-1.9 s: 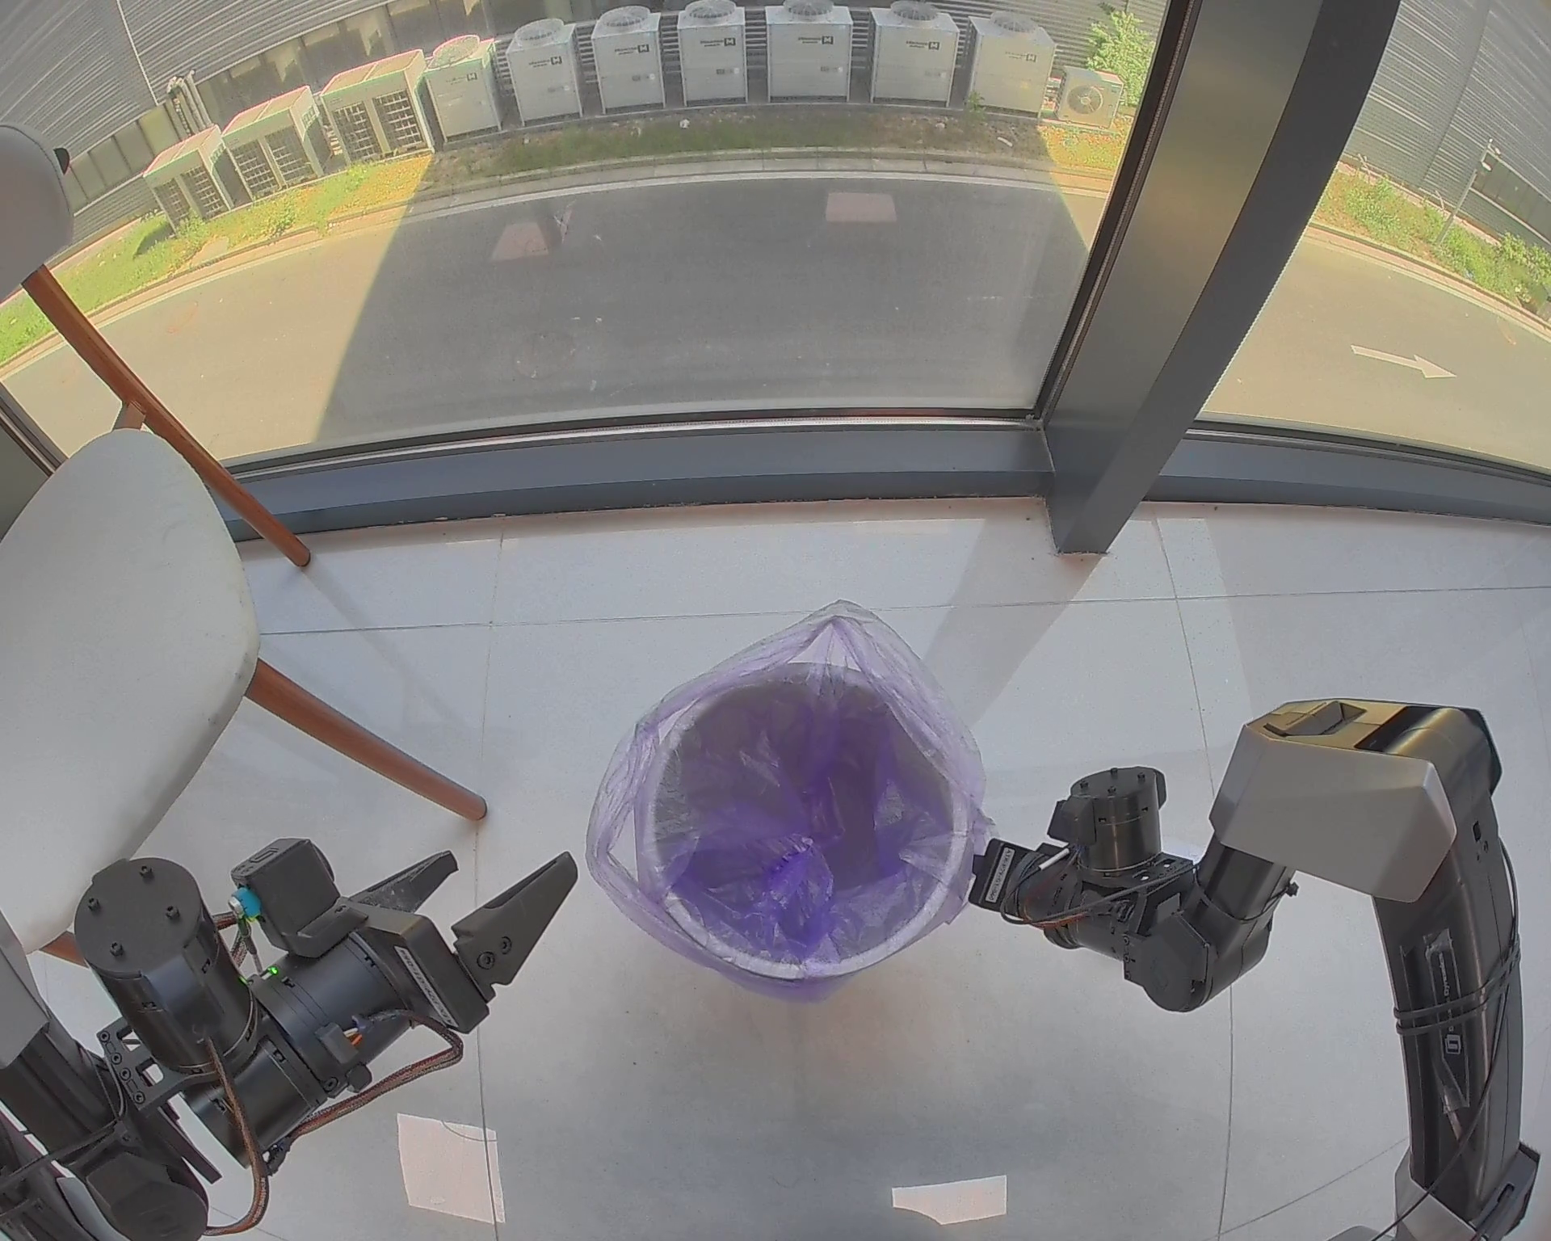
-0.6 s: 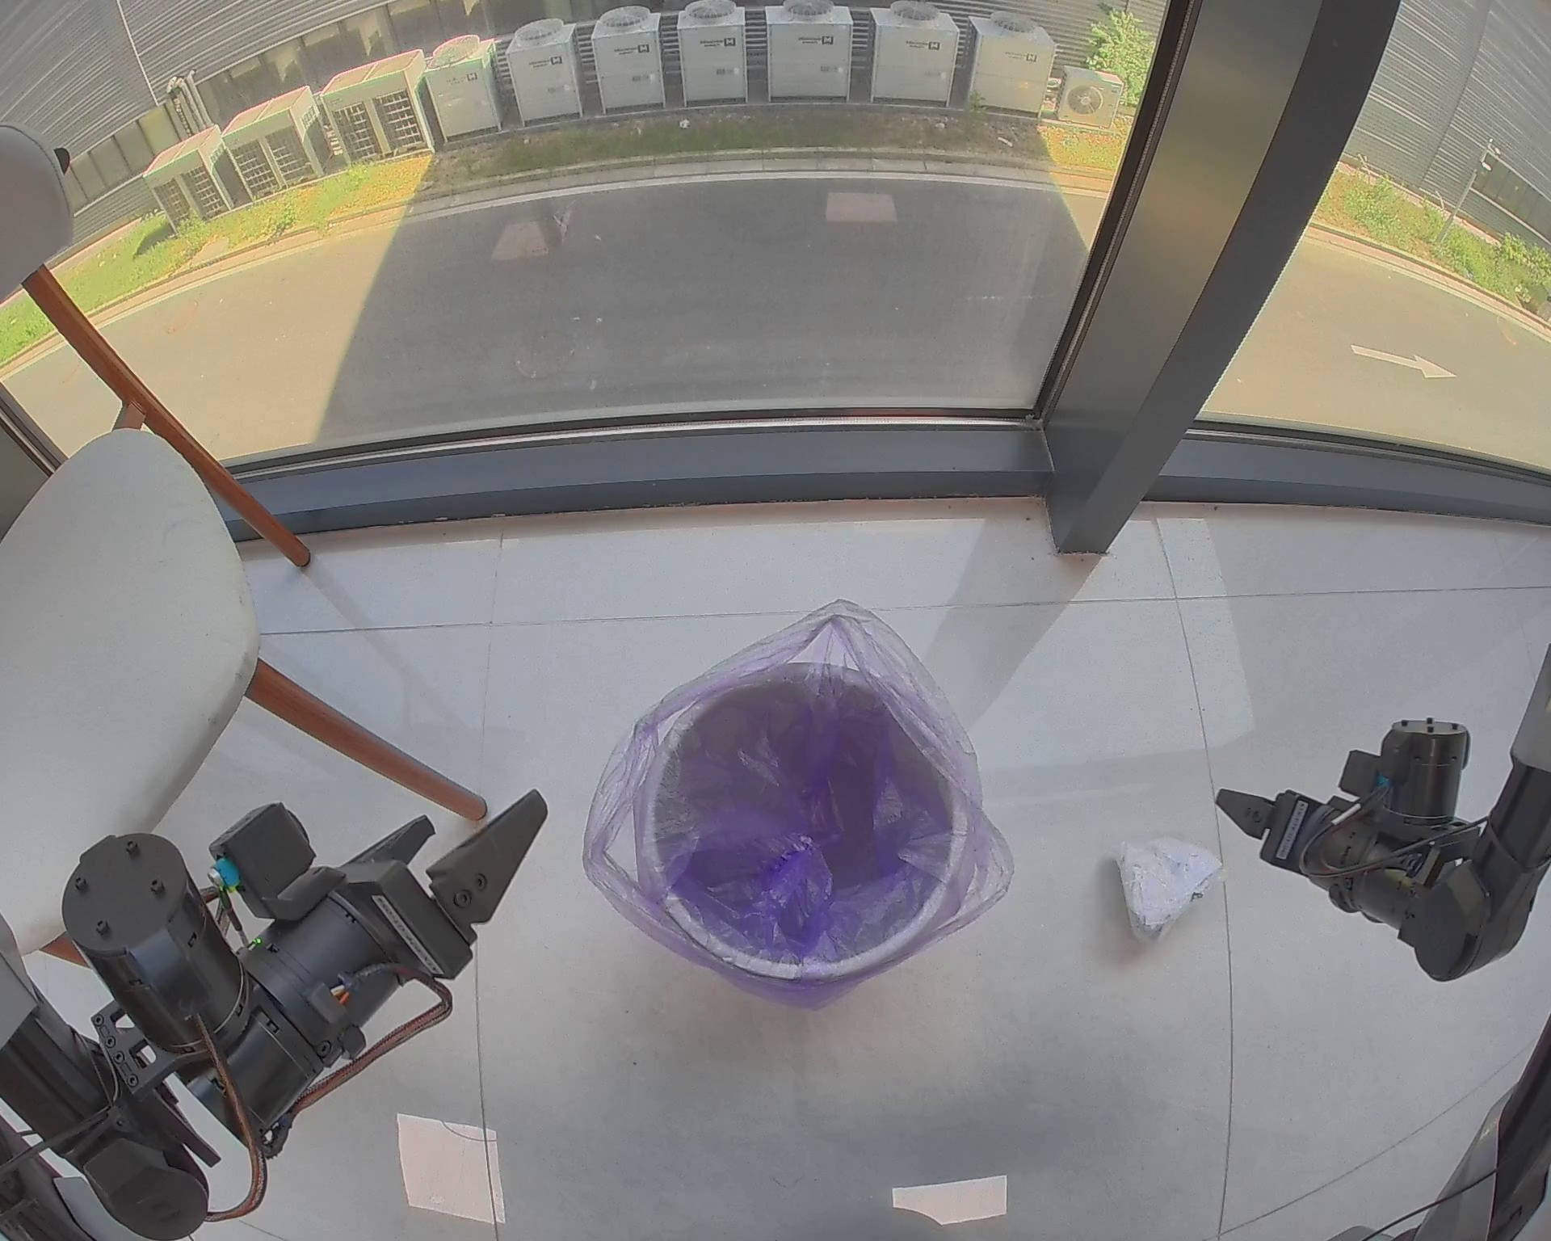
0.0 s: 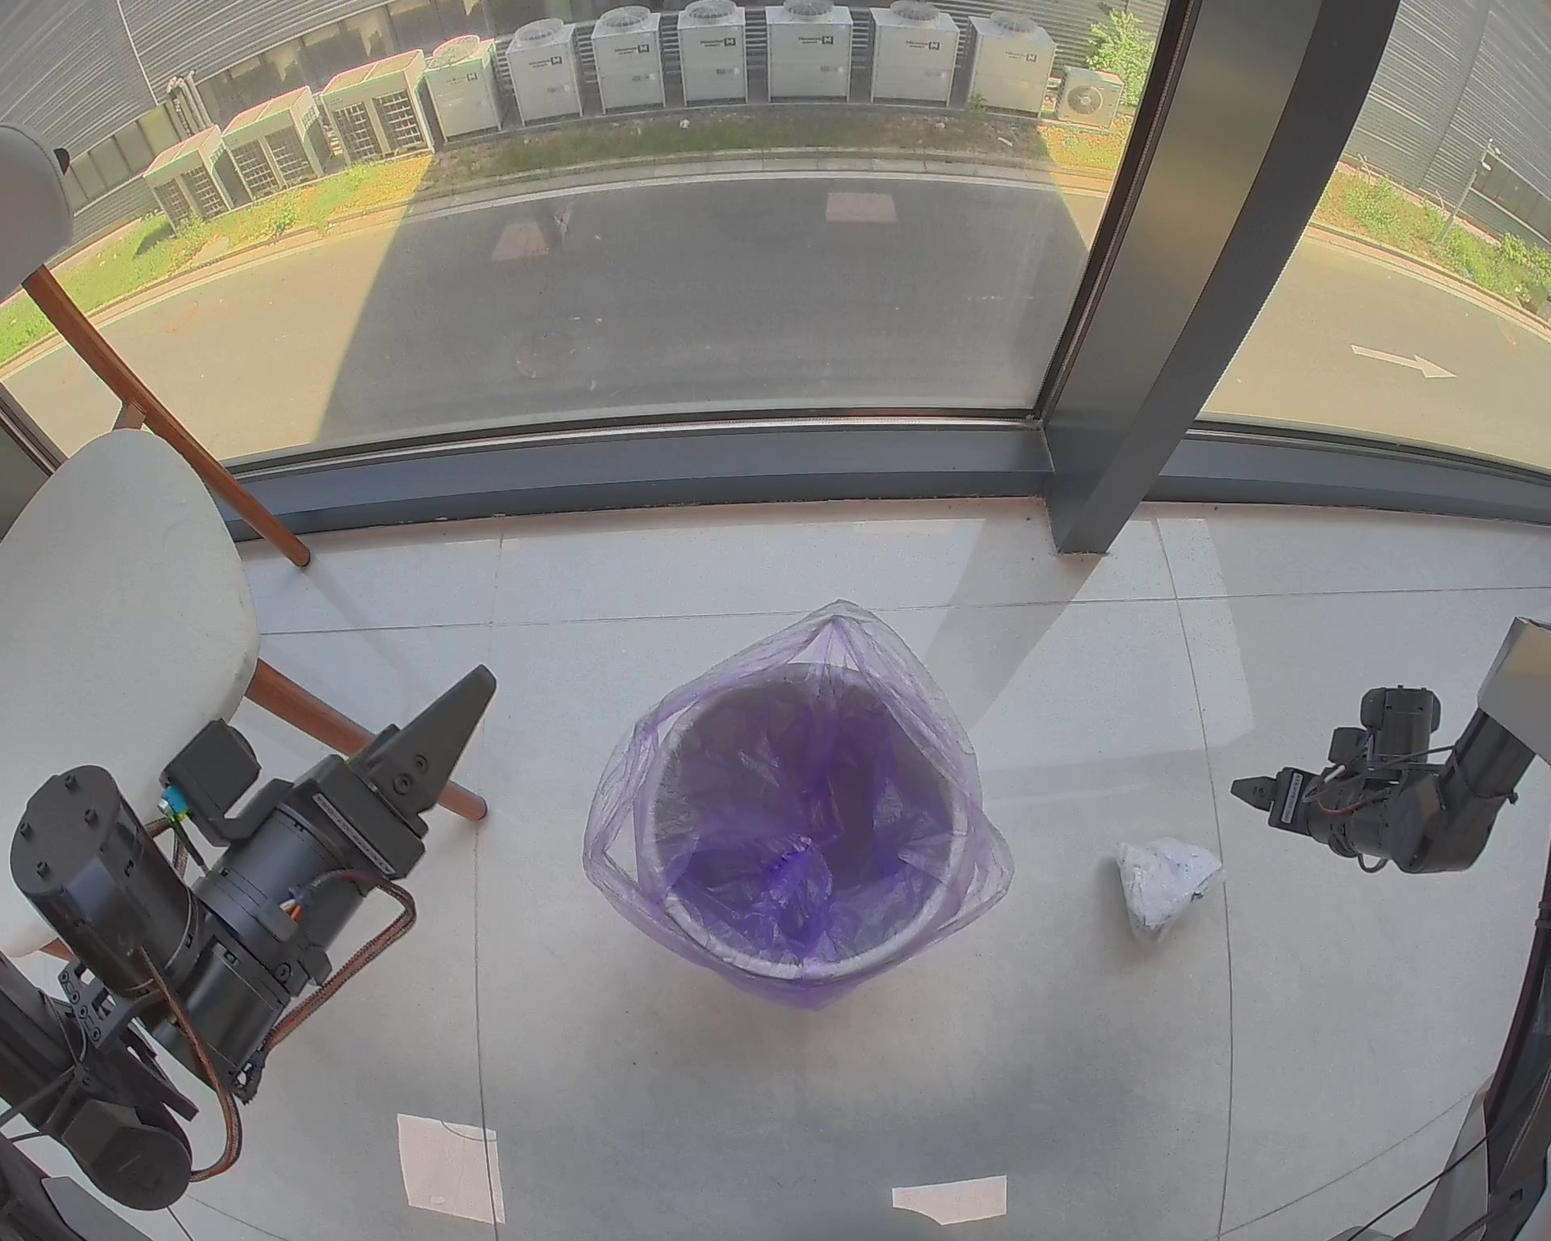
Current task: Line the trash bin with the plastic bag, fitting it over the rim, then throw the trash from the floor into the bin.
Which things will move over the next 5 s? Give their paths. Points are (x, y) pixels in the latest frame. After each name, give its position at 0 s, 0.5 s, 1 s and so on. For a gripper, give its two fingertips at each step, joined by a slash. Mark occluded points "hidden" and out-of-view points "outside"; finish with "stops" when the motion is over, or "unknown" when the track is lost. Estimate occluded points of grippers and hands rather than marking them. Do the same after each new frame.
purple plastic bag: (795, 810) (775, 802) (762, 793) (748, 783) (736, 776) stops
crumpled white paper: (1163, 885) (1149, 882) (1140, 879) (1131, 875) (1121, 875) (1101, 889) (1099, 874) (1133, 762) (1119, 701) (1001, 672) (846, 707)
robot's left gripper: (388, 735)/(474, 677) (348, 738)/(423, 676) (335, 751)/(411, 691) (325, 742)/(383, 669) (314, 769)/(387, 715) (312, 772)/(385, 718) (311, 777)/(384, 724) (302, 769)/(373, 715) (250, 741)/(300, 667) (214, 735)/(251, 650) (209, 751)/(247, 663)
robot's right gripper: (1240, 790)/(1307, 810) (1170, 810)/(1238, 830) (1140, 808)/(1208, 830) (1131, 823)/(1199, 845) (1111, 827)/(1179, 847) (1081, 843)/(1152, 860) (1105, 853)/(1111, 854) (1159, 732)/(1165, 734) (1137, 655)/(1143, 657) (1011, 612)/(1018, 611) (854, 675)/(862, 673)

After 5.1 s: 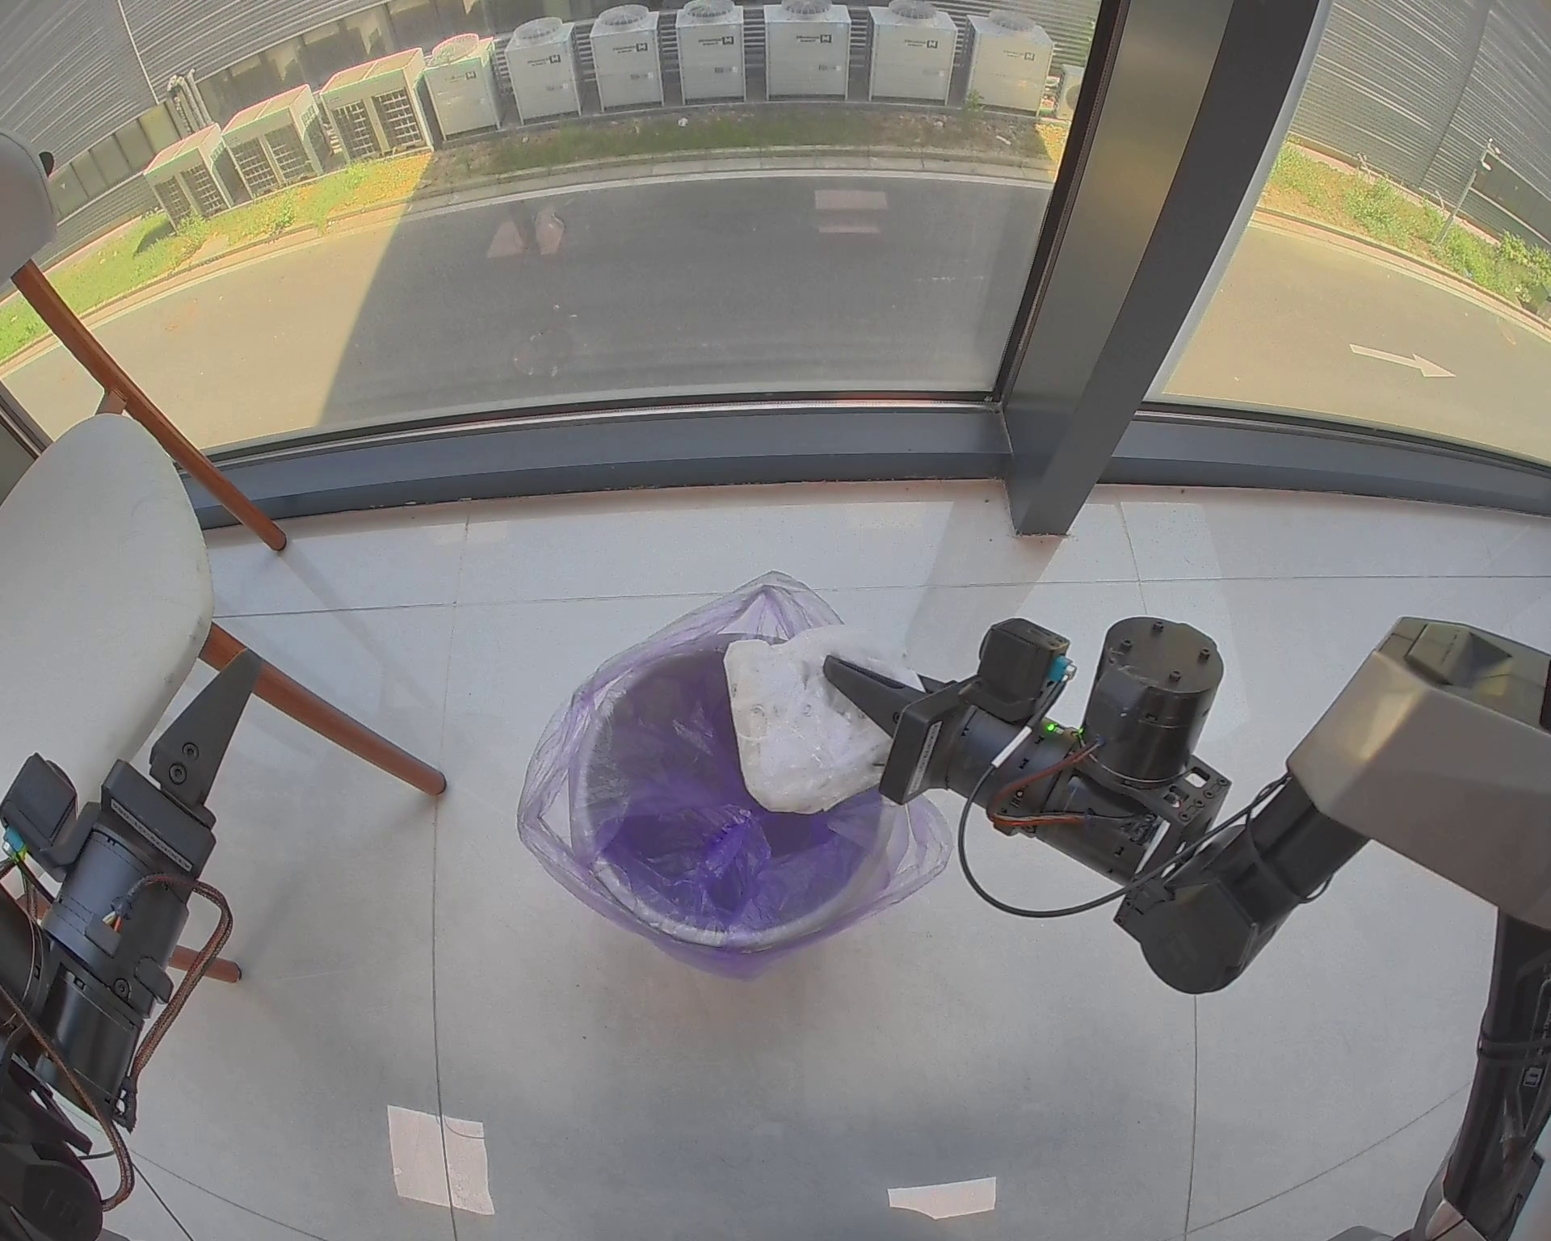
purple plastic bag: (734, 780) (734, 780) (737, 780) (739, 780) (737, 785) (739, 805) stops
crumpled white paper: (814, 717) (763, 737) (753, 757) (743, 774) (742, 783) (754, 809) stops
robot's left gripper: (209, 751)/(247, 663) (210, 757)/(248, 669) (208, 760)/(245, 669) (204, 772)/(244, 681) (202, 771)/(242, 680) (192, 766)/(230, 674) (163, 773)/(197, 681) (78, 766)/(128, 704) (63, 968)/(141, 969) (118, 1052)/(235, 1128) (79, 1044)/(195, 1100)
robot's right gripper: (832, 667)/(841, 664) (779, 691)/(787, 688) (765, 721)/(773, 718) (758, 735)/(765, 732) (752, 741)/(762, 736) (721, 655)/(822, 619) (1059, 463)/(1152, 464) (1461, 534)/(1517, 548) (1534, 781)/outside (1437, 1045)/(1523, 988) (1443, 1050)/(1534, 982)

